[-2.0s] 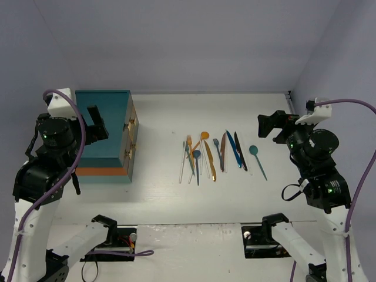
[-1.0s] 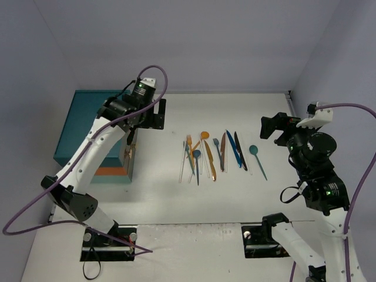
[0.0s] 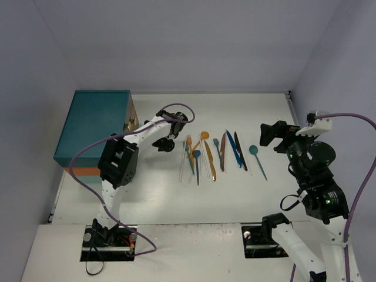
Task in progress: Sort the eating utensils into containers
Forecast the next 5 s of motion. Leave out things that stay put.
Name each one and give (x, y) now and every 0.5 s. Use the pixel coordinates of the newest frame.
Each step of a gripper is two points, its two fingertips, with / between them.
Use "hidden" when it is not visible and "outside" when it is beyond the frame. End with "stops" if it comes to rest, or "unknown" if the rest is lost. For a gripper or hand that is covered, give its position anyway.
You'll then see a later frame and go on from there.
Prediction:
clear drawer of the light teal tier: (110, 149) (110, 149) (110, 149) (116, 149) (130, 149) (137, 149) (144, 149) (149, 149) stops
robot's left gripper: (142, 145)/(158, 150) (136, 145)/(151, 148) (136, 146)/(152, 150) (142, 147)/(157, 151) (159, 147)/(175, 151) (166, 148)/(182, 151) (172, 149)/(188, 152) (179, 149)/(196, 151) (179, 149)/(196, 151) (178, 146)/(195, 149) (180, 144)/(197, 148)

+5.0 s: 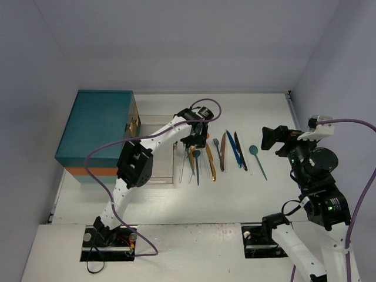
gold knife: (210, 160) (210, 160) (210, 160) (210, 160) (211, 160) (211, 161) (198, 153) (170, 136) (160, 143) (162, 149) (162, 149)
robot's left gripper: (180, 144)/(197, 148) (195, 140)/(216, 142) (209, 161)/(218, 162) (209, 162)/(215, 163) (210, 164)/(214, 164) (211, 164)/(212, 164) (210, 151)/(211, 151) (171, 136)/(171, 136) (159, 146)/(160, 146) (157, 151)/(165, 151) (150, 140)/(164, 139)
robot's right gripper: (263, 126)/(288, 128) (258, 127)/(282, 130) (256, 134)/(279, 139) (255, 140)/(278, 145) (255, 143)/(278, 147) (256, 144)/(279, 148) (256, 144)/(279, 148) (253, 143)/(275, 147) (247, 150)/(269, 154) (240, 159)/(259, 161) (236, 156)/(246, 157)

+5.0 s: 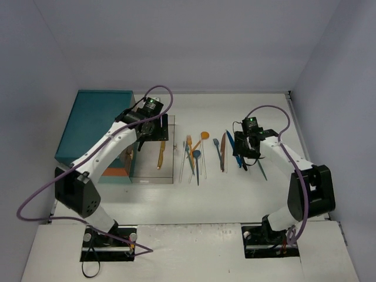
black knife: (240, 151) (240, 151) (240, 151) (239, 150) (222, 141) (169, 124) (164, 143) (167, 151) (170, 152) stops
robot's left gripper: (150, 140)/(164, 139) (147, 149)/(161, 149) (144, 150)/(158, 151) (144, 150)/(158, 152) (144, 150)/(158, 151) (134, 133)/(149, 133) (117, 138)/(133, 137) (118, 139)/(135, 138) (123, 139)/(139, 139) (126, 140)/(142, 139) (126, 142)/(142, 141)
robot's right gripper: (236, 156)/(246, 157) (238, 151)/(242, 151) (240, 153)/(243, 154) (240, 152)/(241, 152) (231, 138)/(232, 138) (160, 129)/(161, 129) (158, 151)/(159, 151) (160, 140)/(170, 140) (226, 146)/(234, 148) (231, 153)/(237, 155) (233, 148)/(234, 148)

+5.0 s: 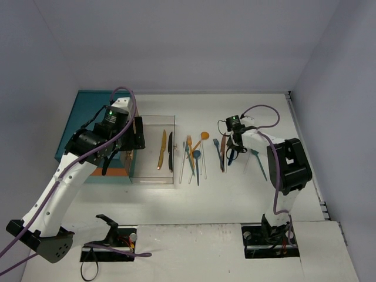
blue knife: (234, 147) (234, 148) (231, 148) (230, 148) (230, 148) (232, 148) (232, 148) (233, 148) (233, 148) (218, 135) (177, 132)
robot's right gripper: (233, 148)/(234, 148) (231, 139)/(231, 139) (209, 131)/(213, 132) (228, 150)/(234, 151) (229, 150)/(233, 150) (230, 146)/(234, 147) (232, 148)/(235, 149) (231, 151)/(234, 151) (233, 151)/(234, 151) (217, 133)/(218, 133) (156, 143)/(157, 143)

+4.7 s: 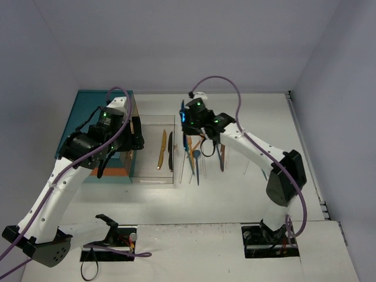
blue knife: (184, 125) (172, 137) (160, 149) (156, 152) stops
copper knife: (223, 152) (223, 152) (223, 152) (223, 152) (223, 152) (223, 151) (220, 145) (202, 128) (167, 143) (149, 158) (149, 159)
robot's left gripper: (125, 142)/(141, 141) (122, 142)/(138, 141) (122, 142)/(138, 141) (126, 142)/(142, 142) (128, 143)/(143, 142) (128, 143)/(144, 142) (127, 143)/(143, 142) (127, 142)/(143, 141) (124, 142)/(140, 141) (123, 147)/(139, 146) (139, 140)/(155, 140)
robot's right gripper: (184, 129)/(185, 129) (159, 154)/(160, 154) (157, 150)/(165, 150) (217, 137)/(221, 137) (223, 152)/(226, 152) (221, 154)/(224, 154) (223, 153)/(224, 153) (199, 129)/(200, 129) (153, 144)/(154, 144) (145, 160)/(149, 160) (185, 124)/(194, 126)

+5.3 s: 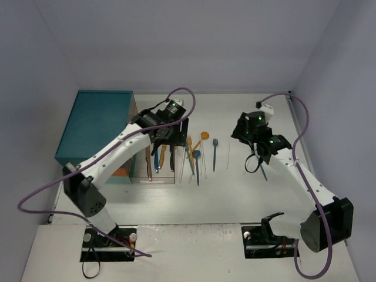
clear drawer of the light teal tier: (152, 149) (152, 149) (150, 149) (142, 150) (127, 149) (113, 149) stops
clear drawer of the orange tier: (108, 142) (108, 142) (108, 142) (108, 142) (108, 142) (108, 142) (108, 142) (108, 142) (108, 142) (113, 143) (120, 145)
gold knife: (163, 149) (163, 149) (162, 149) (153, 149) hidden hidden hidden hidden hidden hidden hidden
black knife: (172, 151) (172, 151) (171, 151) (162, 152) (147, 151) hidden hidden hidden hidden hidden hidden
blue knife: (156, 152) (156, 152) (155, 152) (147, 152) hidden hidden hidden hidden hidden hidden hidden
robot's left gripper: (168, 142)/(182, 143) (184, 152)/(196, 154) (177, 151)/(188, 153) (166, 150)/(178, 152) (150, 149)/(163, 151) (136, 148)/(152, 151) (142, 143)/(158, 147) (137, 139)/(156, 143) (130, 147)/(148, 150) (134, 150)/(152, 153) (157, 151)/(175, 154)
robot's right gripper: (235, 131)/(244, 135) (249, 146)/(259, 150) (250, 147)/(259, 151) (250, 147)/(259, 151) (249, 149)/(259, 153) (249, 150)/(259, 154) stops

